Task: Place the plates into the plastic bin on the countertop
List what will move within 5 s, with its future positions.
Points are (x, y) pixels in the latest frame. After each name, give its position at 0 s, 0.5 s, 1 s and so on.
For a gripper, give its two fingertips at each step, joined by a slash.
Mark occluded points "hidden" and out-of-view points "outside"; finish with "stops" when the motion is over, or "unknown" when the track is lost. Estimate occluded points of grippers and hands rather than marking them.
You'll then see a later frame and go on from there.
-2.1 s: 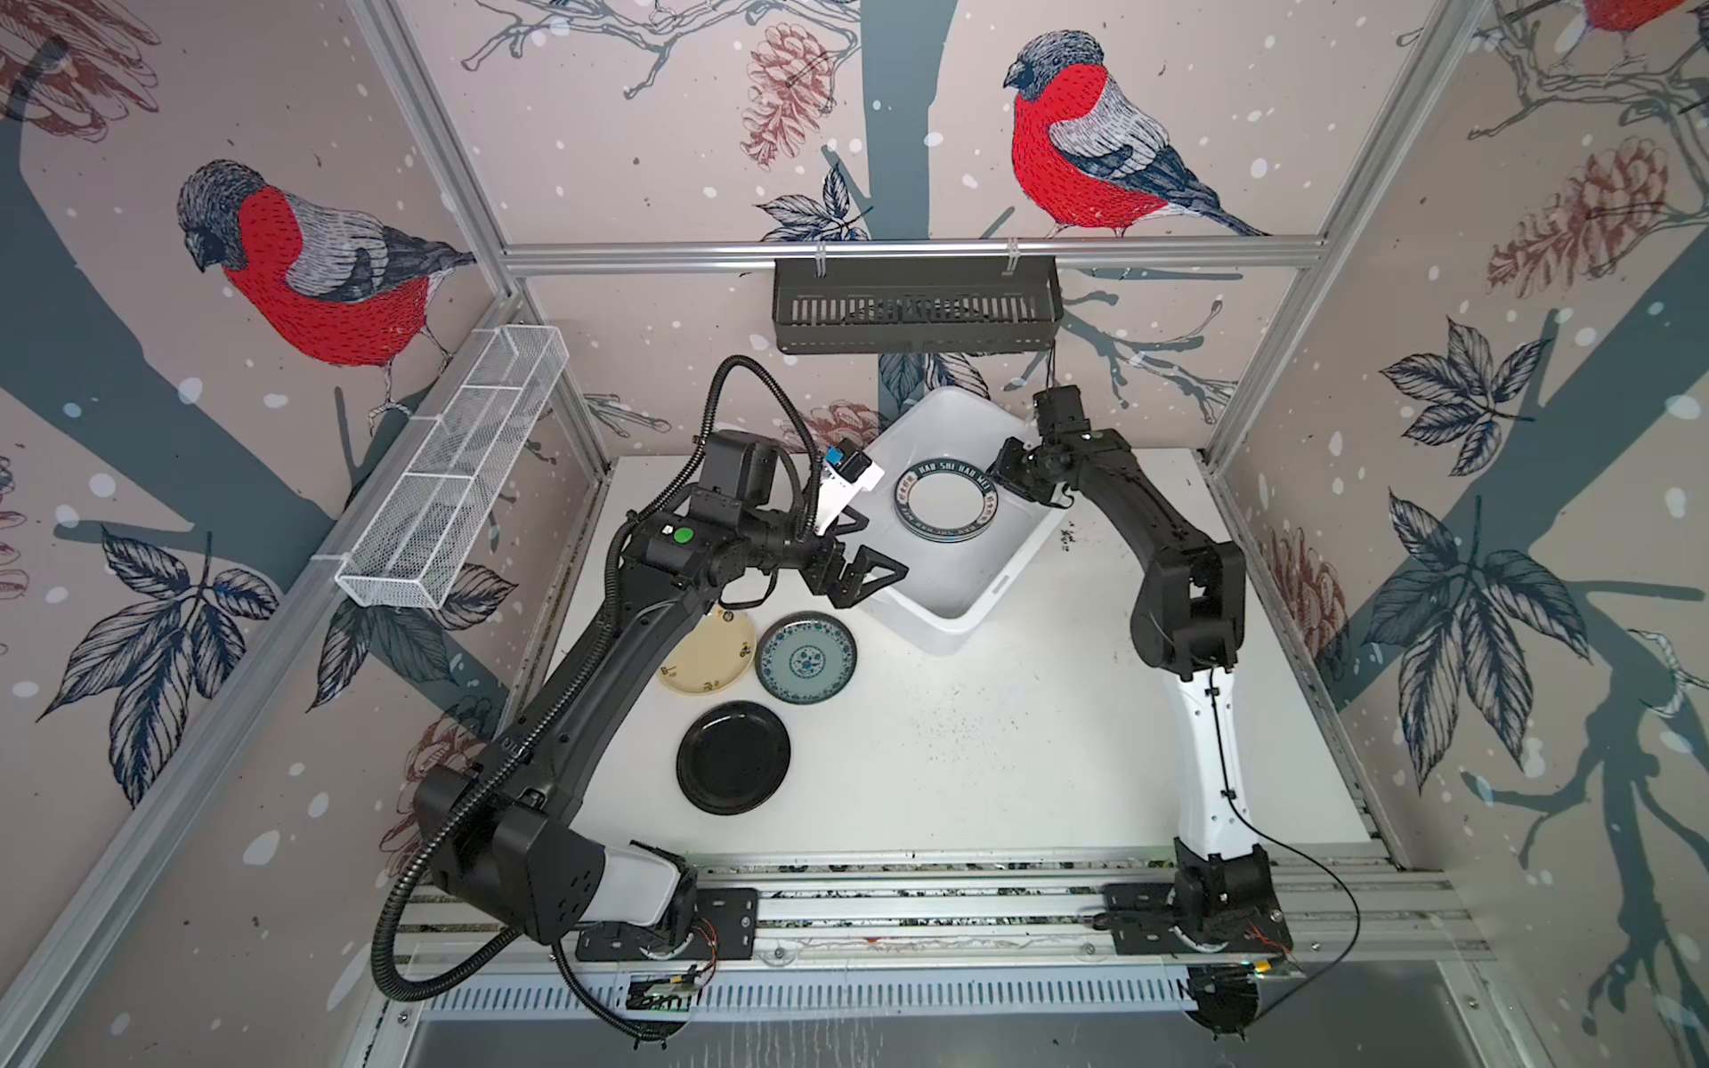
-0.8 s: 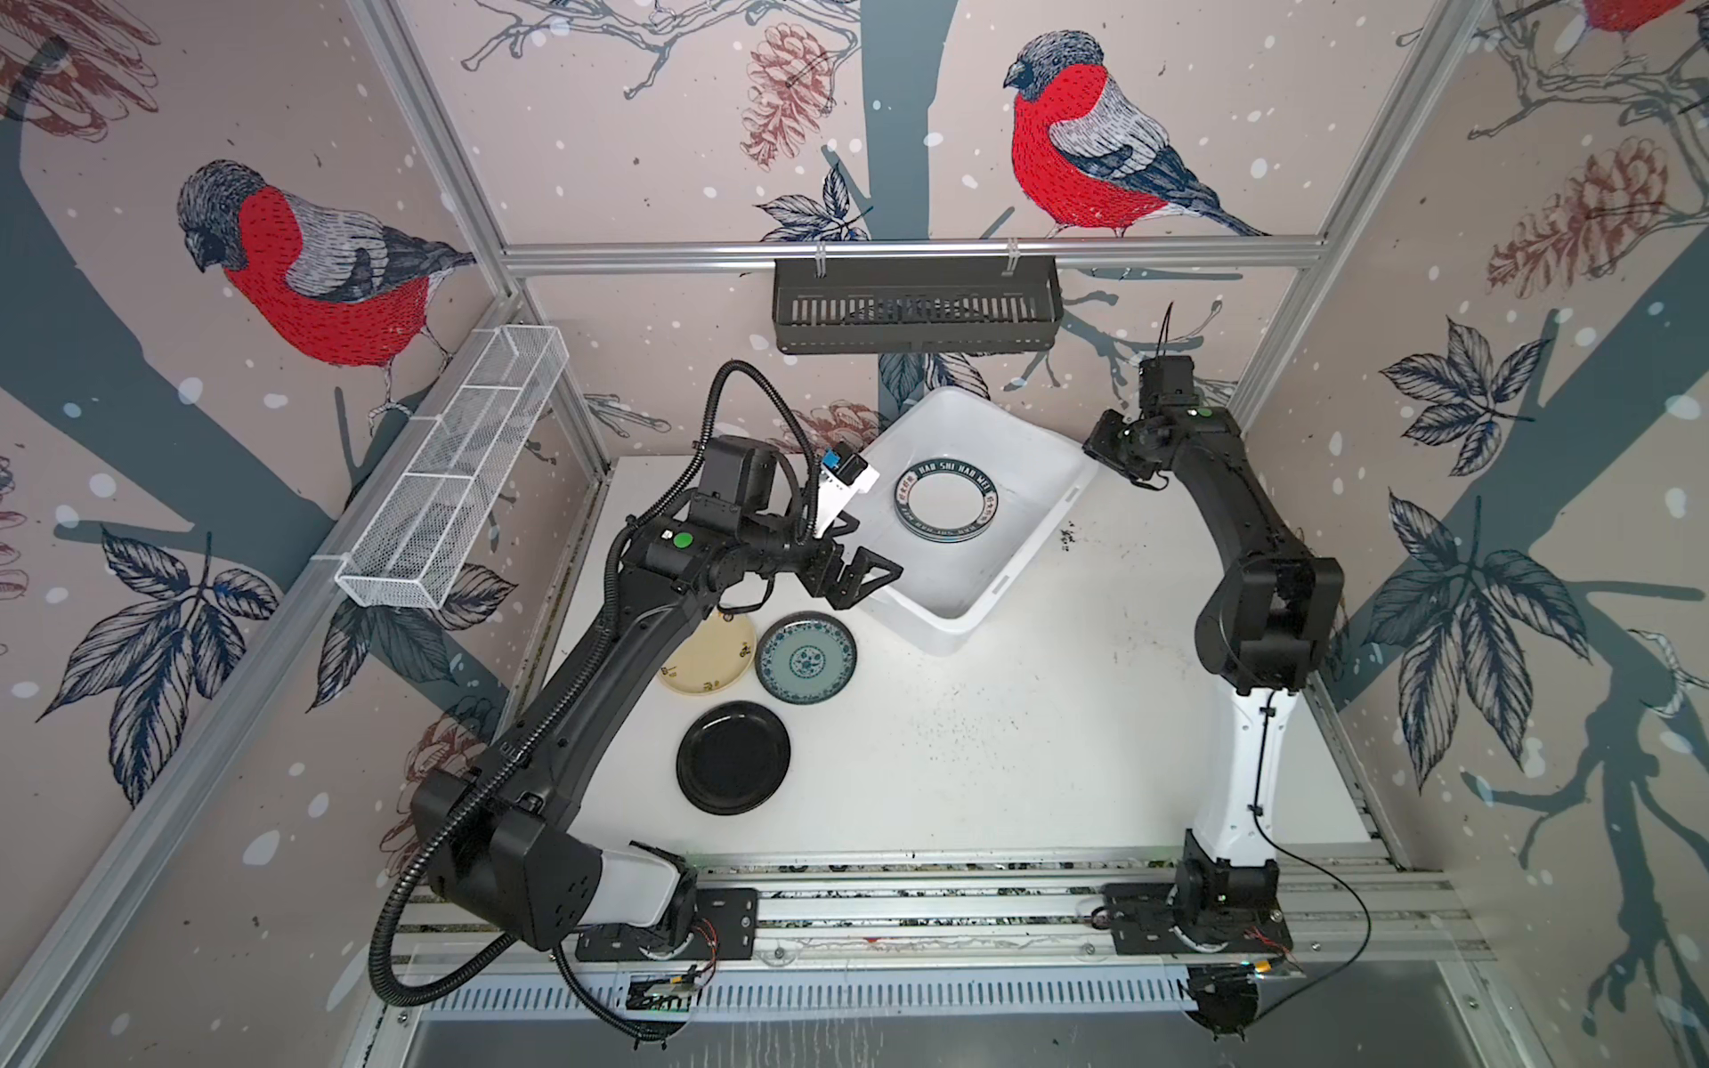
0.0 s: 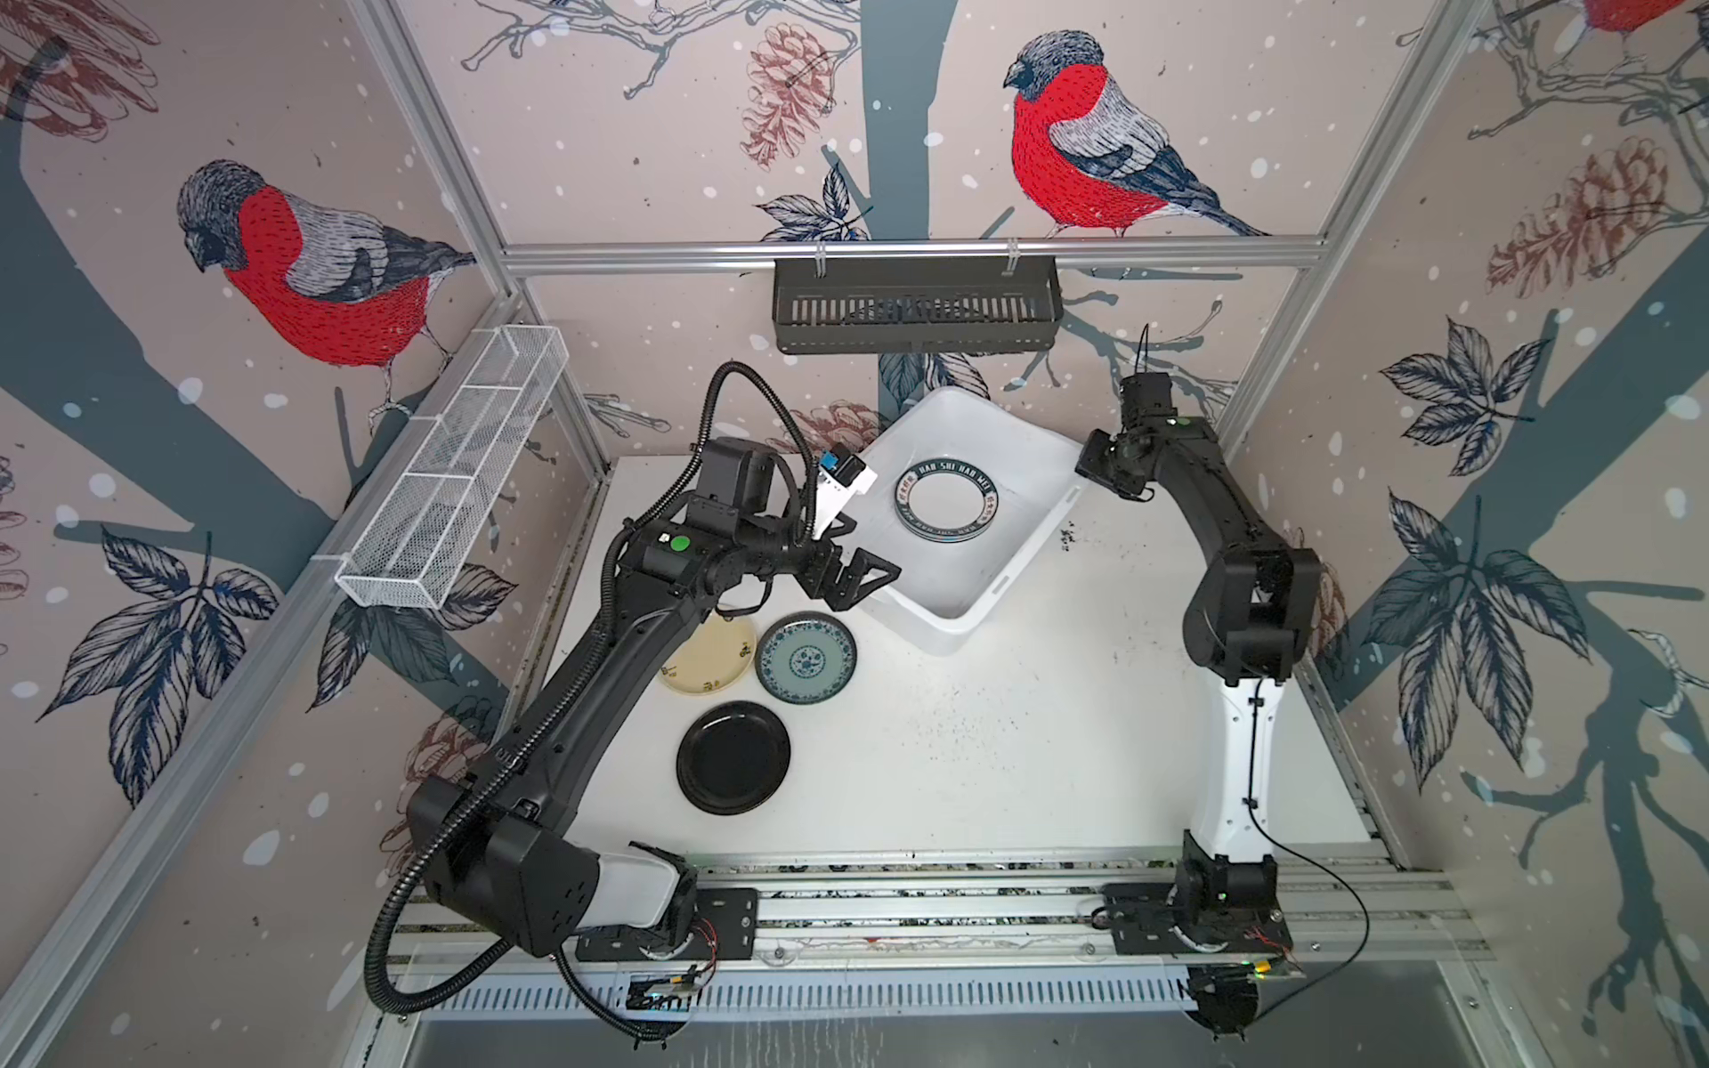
white plate with green rim: (945, 499) (967, 507) (977, 521) stops
robot's left gripper: (856, 525)/(897, 571) (858, 528)/(898, 573) (847, 517)/(892, 559) (764, 512)/(817, 529) (708, 566)/(762, 578) (678, 603)/(734, 604) (660, 623)/(710, 625) (644, 639)/(690, 637) (641, 658)/(670, 651) (655, 662)/(675, 656) (663, 658)/(678, 653)
robot's right gripper: (1079, 468)/(1102, 479) (1092, 501)/(1117, 510) (1110, 493)/(1139, 505) (1104, 496)/(1128, 507) (1052, 553)/(1072, 556) (1035, 581)/(1053, 583) (1031, 589)/(1049, 592) stops

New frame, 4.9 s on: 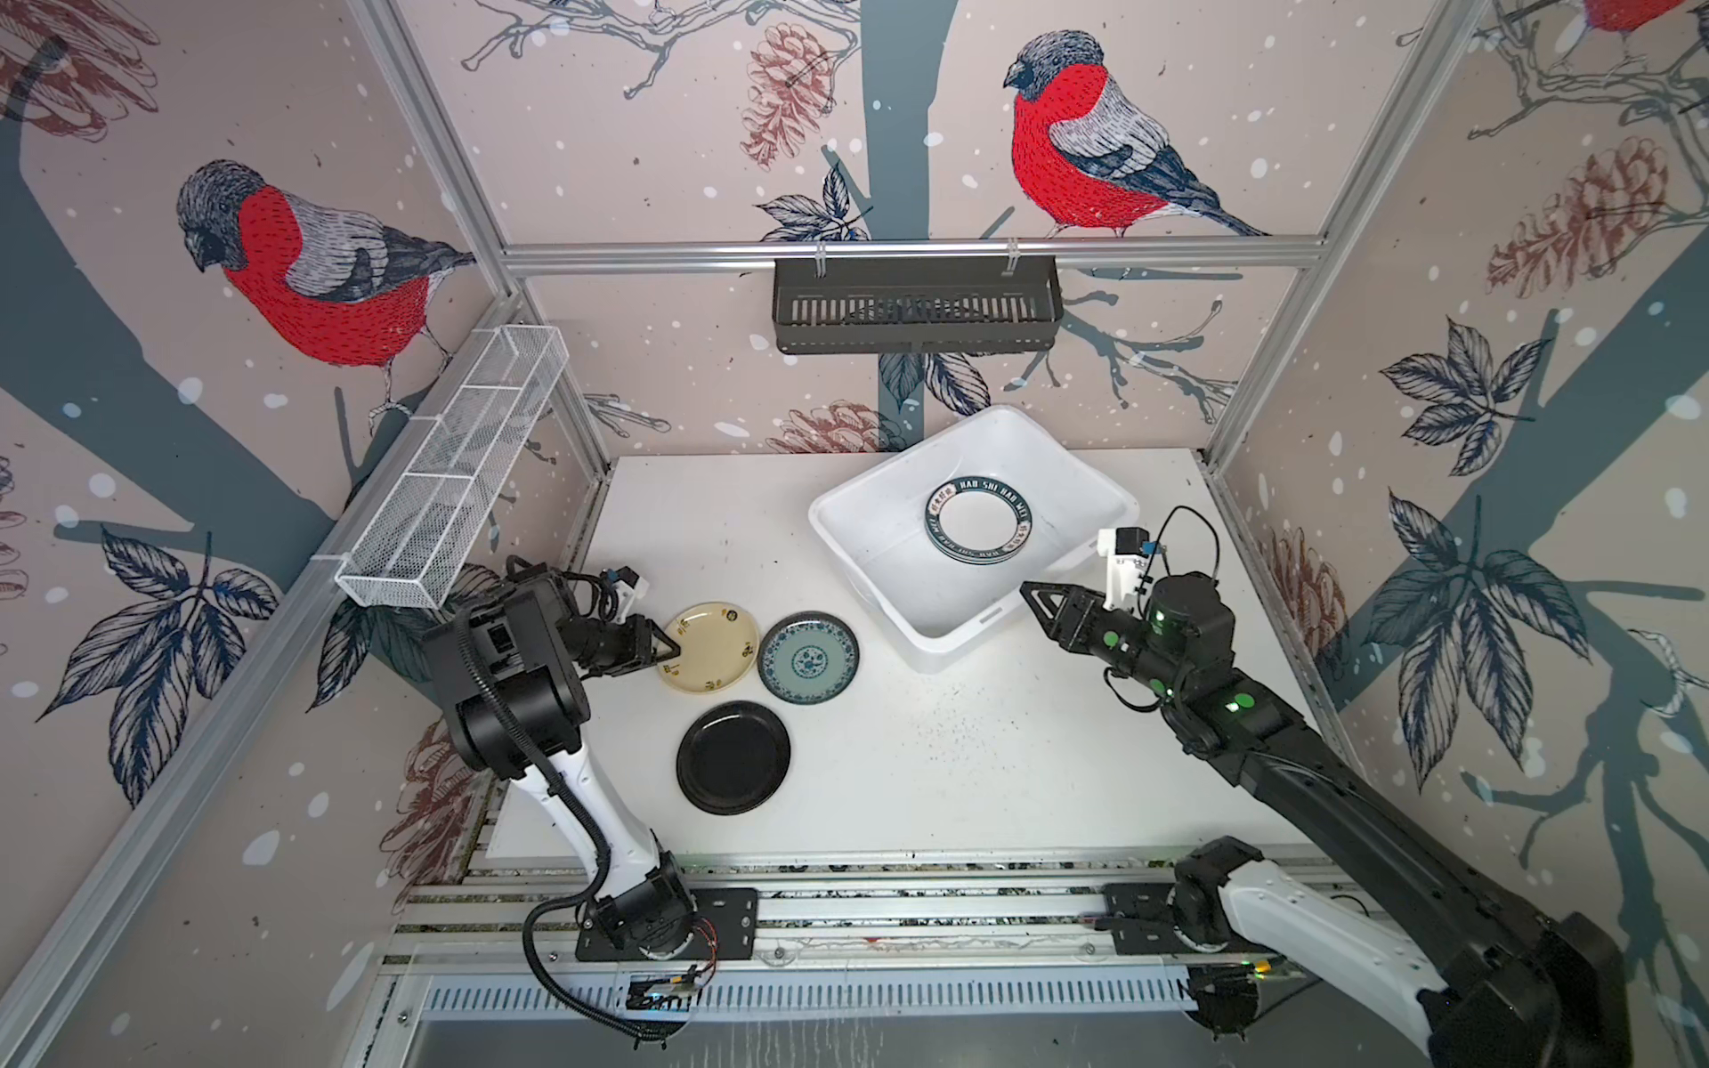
yellow plate: (708, 646) (710, 646) (712, 650) (706, 649) (709, 640) (714, 629) (726, 622) (745, 611) (767, 596) (802, 556) (841, 530)
robot's left gripper: (663, 659)/(679, 653) (664, 659)/(673, 656) (666, 657)/(670, 656) (662, 654)/(665, 653) (663, 644)/(665, 643) (667, 634)/(669, 633) (681, 625)/(683, 624) (698, 611)/(700, 610) (717, 591)/(720, 590) (748, 545)/(750, 545) (793, 510)/(795, 511)
robot's right gripper: (1024, 586)/(1040, 590) (1020, 587)/(1035, 591) (1016, 586)/(1031, 590) (1010, 589)/(1025, 592) (1008, 585)/(1023, 588) (1004, 577)/(1019, 580) (993, 564)/(1010, 567) (981, 566)/(998, 569) (957, 553)/(978, 555) (953, 521)/(977, 521) (920, 528)/(943, 525)

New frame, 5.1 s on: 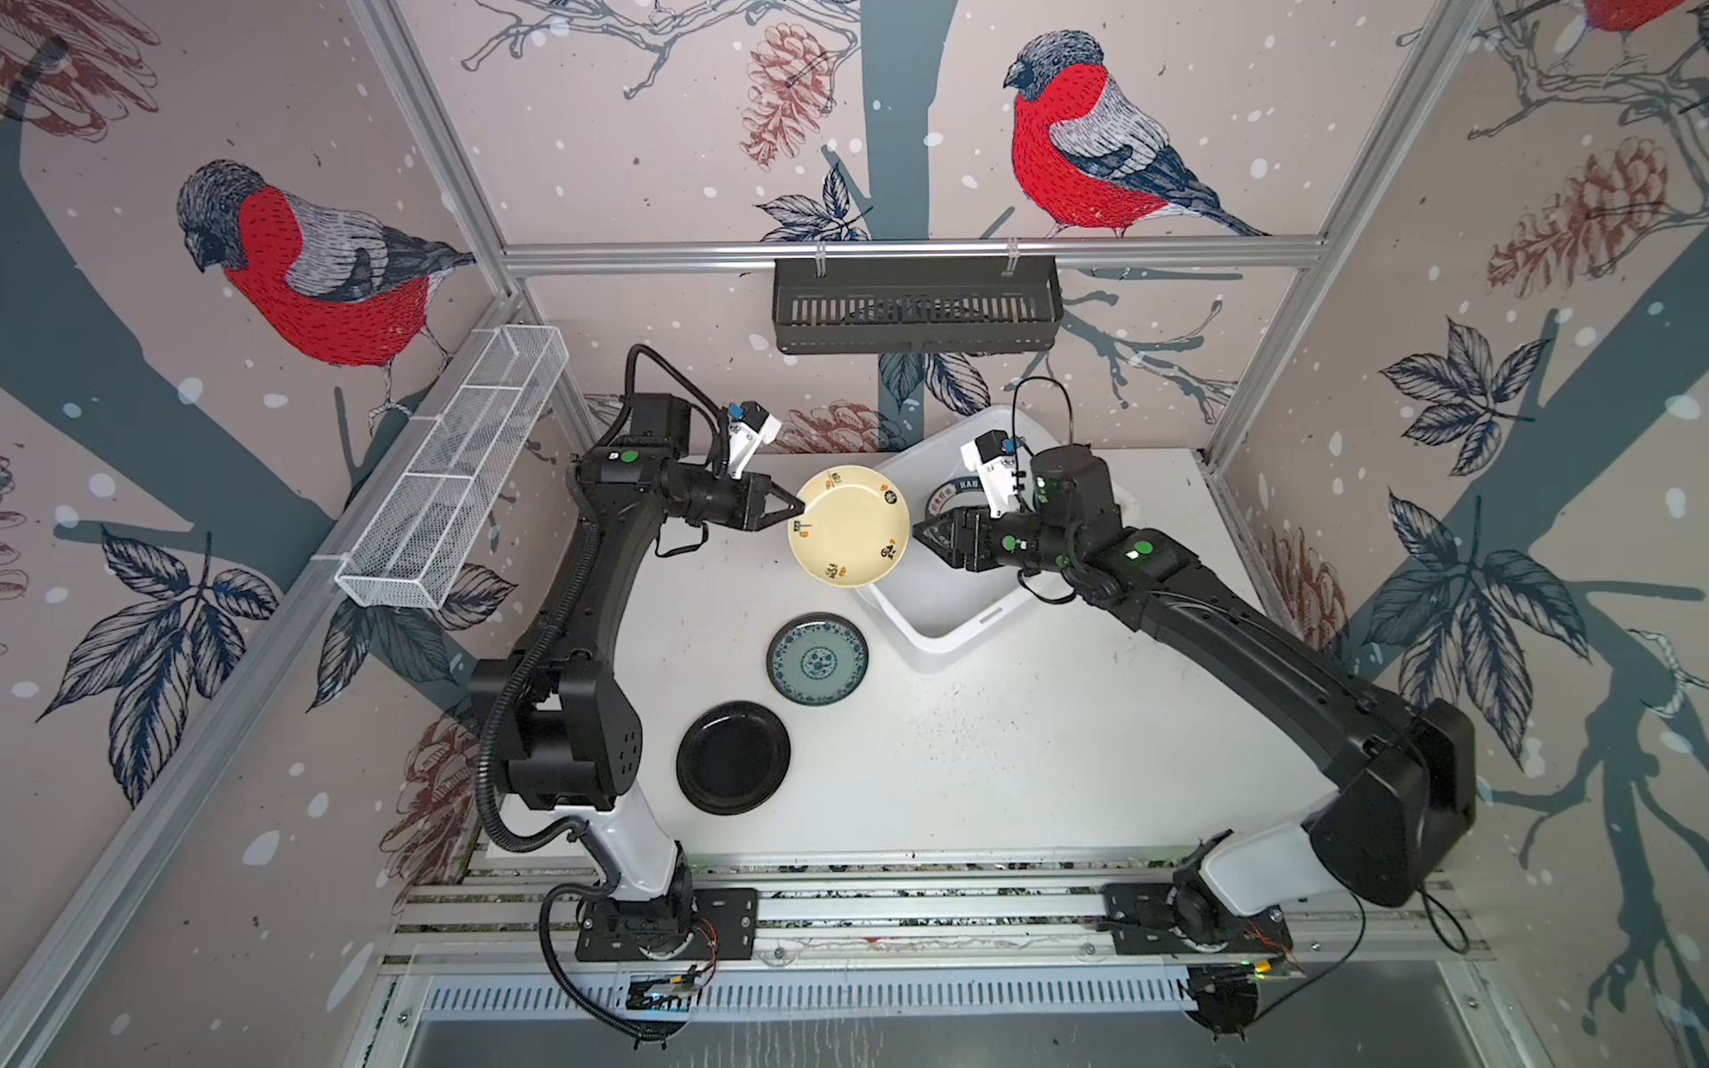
yellow plate: (849, 526) (865, 526) (865, 529) (868, 529) (900, 490) (900, 511) (900, 531) (892, 553) stops
robot's left gripper: (800, 506)/(802, 507) (816, 505)/(818, 505) (816, 505)/(819, 506) (818, 503)/(823, 505) (796, 493)/(824, 503) (782, 518)/(810, 530) stops
robot's right gripper: (915, 529)/(938, 526) (909, 521)/(927, 519) (914, 522)/(923, 521) (918, 519)/(920, 519) (952, 483)/(954, 483) (954, 500)/(956, 501) (937, 528)/(939, 529) (928, 545)/(931, 546) (927, 555)/(930, 556) stops

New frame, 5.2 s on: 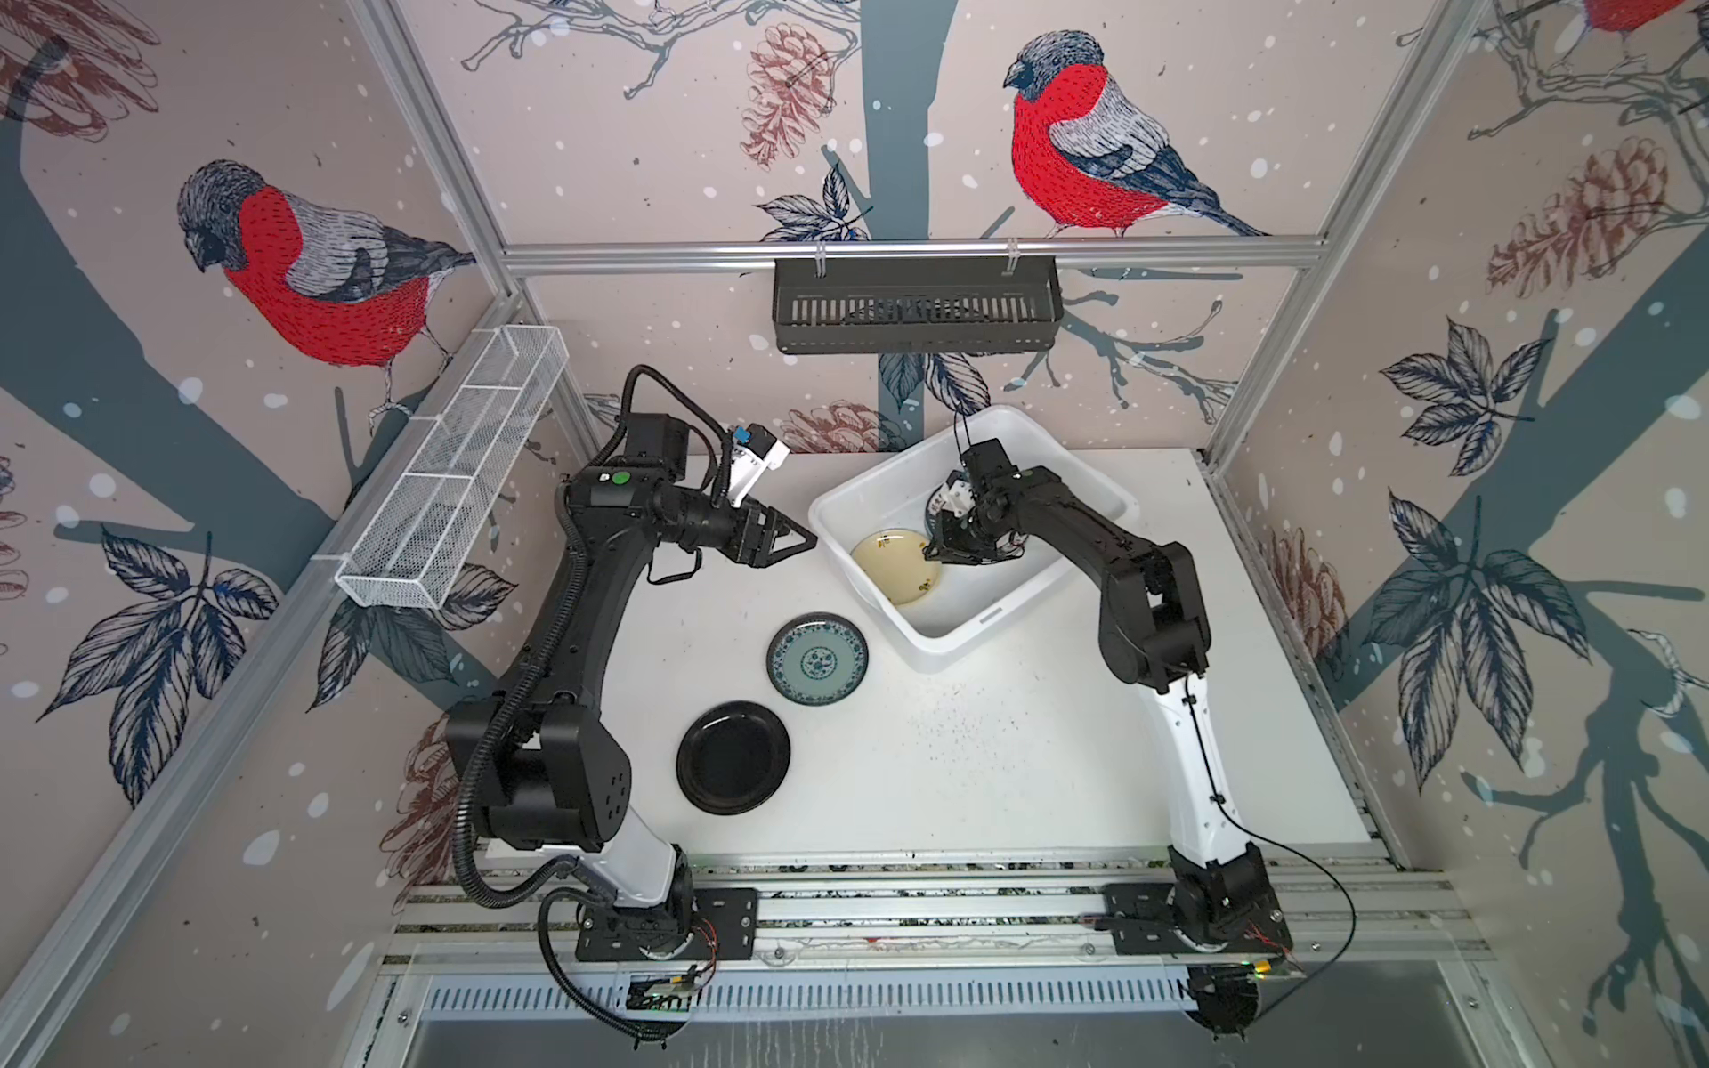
robot's left gripper: (790, 527)/(813, 541) (787, 523)/(814, 539) (773, 541)/(802, 563) (727, 631)/(754, 657) (698, 690)/(722, 704) (695, 715)/(718, 726) (693, 727)/(710, 734) stops
robot's right gripper: (925, 557)/(937, 559) (925, 549)/(943, 552) (931, 527)/(949, 530) (980, 493)/(999, 495) (1015, 543)/(1033, 547) (1025, 544)/(1042, 548) (1022, 554)/(1038, 559) stops

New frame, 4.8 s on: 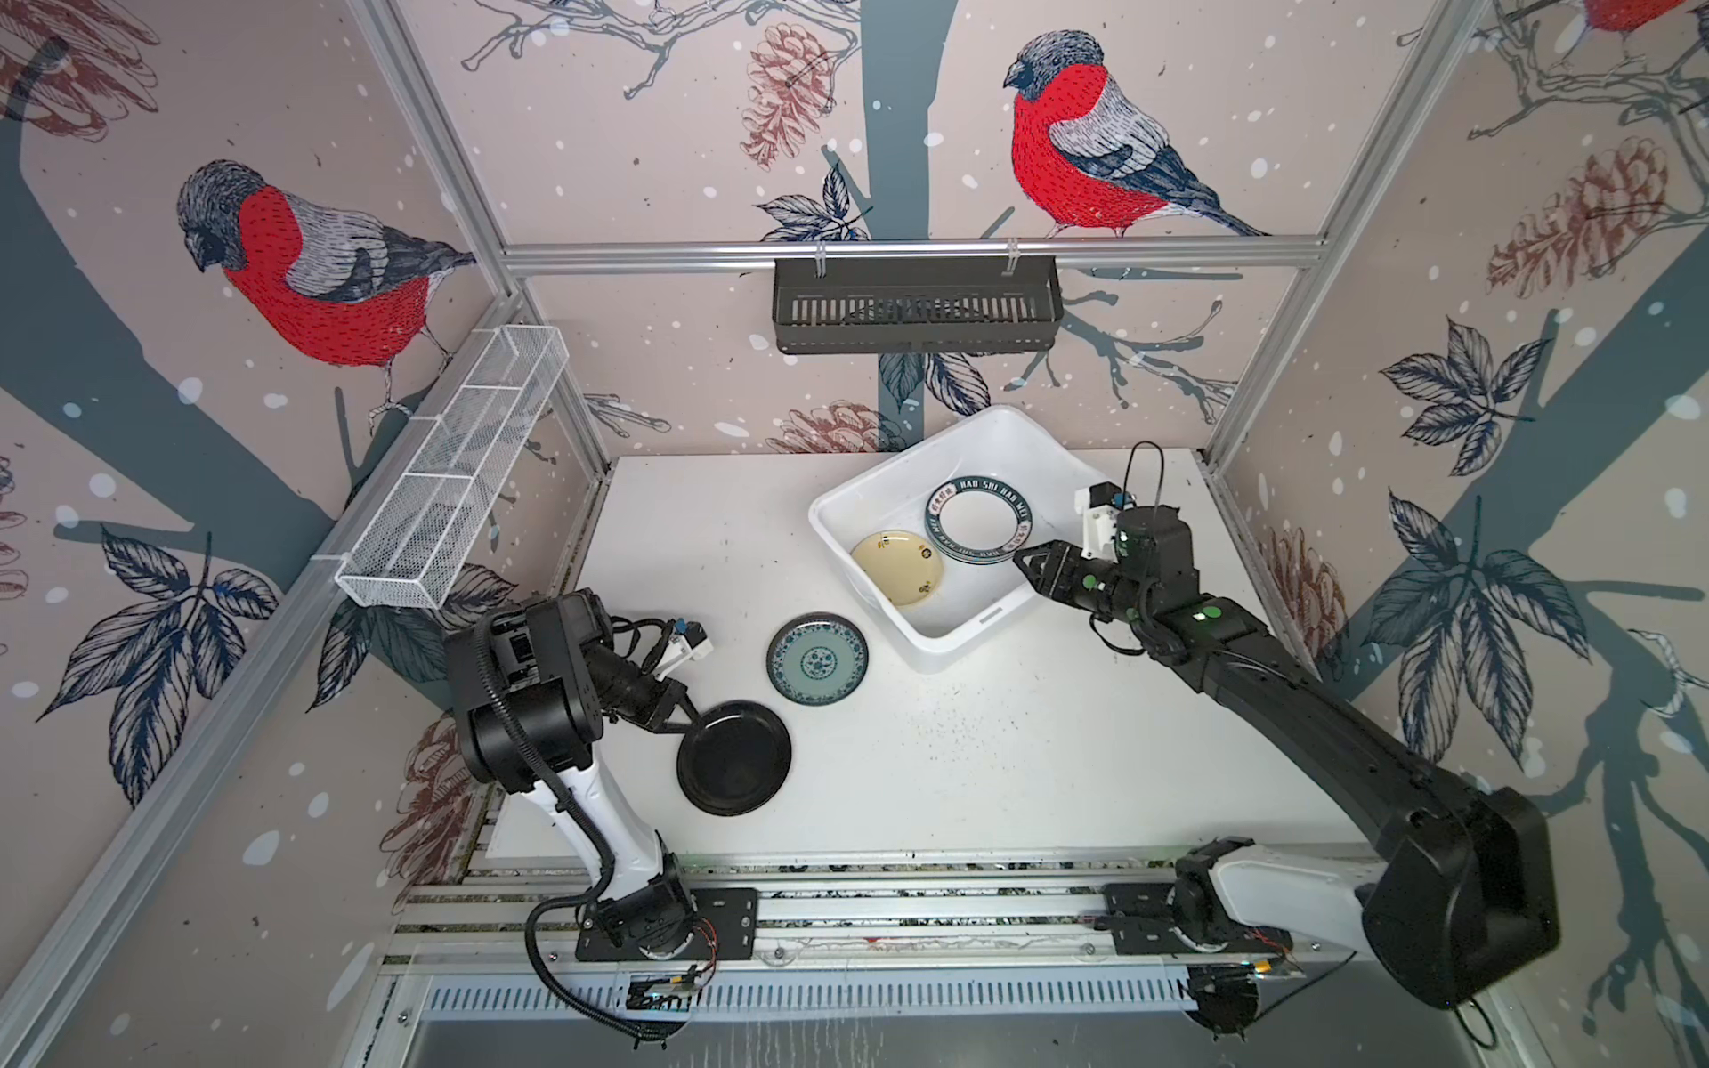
black plate: (734, 758) (724, 742) (721, 721) (739, 703) (764, 670) (796, 619) (825, 590) (843, 586) (851, 585) (876, 560) (907, 529)
robot's left gripper: (700, 730)/(702, 731) (691, 712)/(693, 712) (686, 688)/(688, 689) (705, 672)/(706, 673) (728, 638)/(730, 639) (761, 584)/(763, 585) (790, 553)/(792, 555) (807, 546)/(808, 548) (818, 545)/(819, 547) (816, 540)/(821, 545) (808, 516)/(829, 538)
robot's right gripper: (1016, 555)/(1031, 561) (1016, 552)/(1031, 558) (1015, 548)/(1030, 554) (1011, 532)/(1028, 537) (1002, 530)/(1021, 536) (940, 544)/(960, 544) (895, 571)/(916, 565) (885, 583)/(906, 576) (897, 585)/(902, 583) (898, 577)/(900, 577) (933, 532)/(935, 531)

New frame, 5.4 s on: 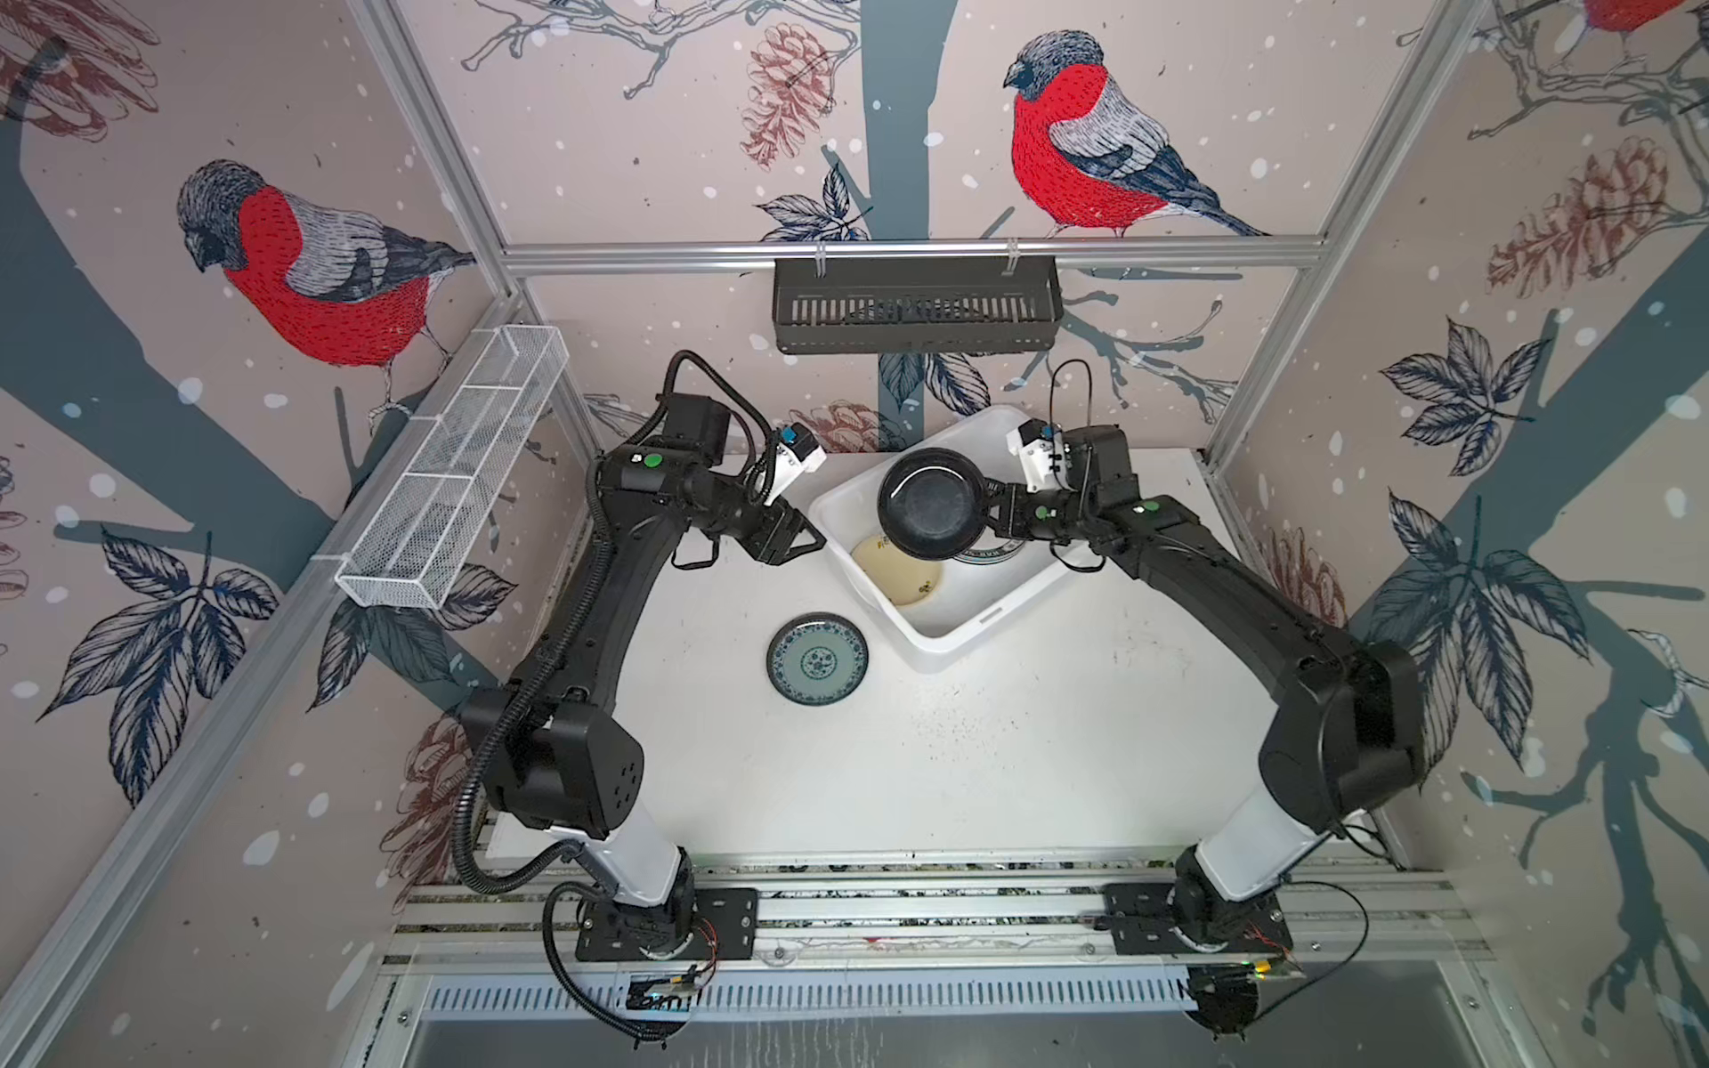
black plate: (932, 505) (940, 499) (940, 499) (936, 511) (924, 527) (913, 547) (908, 559) (906, 562) stops
robot's left gripper: (800, 521)/(823, 543) (776, 500)/(812, 525) (752, 465)/(794, 488) (716, 477)/(761, 505) (714, 446)/(758, 474) stops
robot's right gripper: (973, 509)/(976, 510) (983, 501)/(986, 502) (975, 501)/(978, 502) (975, 509)/(978, 510) (953, 527)/(955, 527) (944, 547)/(946, 548) (941, 558)/(944, 559) stops

